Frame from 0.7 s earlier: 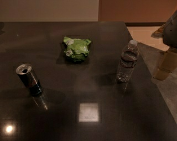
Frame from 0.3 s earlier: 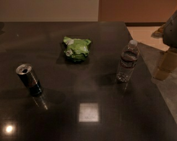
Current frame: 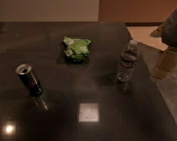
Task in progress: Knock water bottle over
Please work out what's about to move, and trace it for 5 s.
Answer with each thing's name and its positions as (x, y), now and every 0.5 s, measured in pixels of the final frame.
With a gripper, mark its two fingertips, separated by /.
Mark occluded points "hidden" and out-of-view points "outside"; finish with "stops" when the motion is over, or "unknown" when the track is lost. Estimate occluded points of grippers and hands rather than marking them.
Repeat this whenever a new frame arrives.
clear plastic water bottle: (128, 62) (128, 62) (128, 62) (128, 62) (128, 62) (128, 62) (127, 61) (129, 59) (131, 56) (129, 62) (124, 69)
robot gripper: (154, 81)/(150, 35) (148, 75)/(146, 33) (143, 73)/(141, 34) (139, 73)/(138, 36) (135, 73)/(134, 37) (129, 69)/(129, 43) (126, 63)/(127, 50) (127, 60)/(127, 48) (128, 58)/(126, 46) (127, 65)/(123, 52) (121, 73)/(117, 60)

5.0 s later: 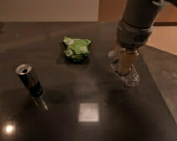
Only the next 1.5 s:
clear plastic water bottle: (124, 69) (121, 73) (118, 76) (115, 78)
robot gripper: (121, 73)/(117, 60) (117, 77)/(113, 65) (113, 82)/(109, 69) (113, 89)/(103, 64)

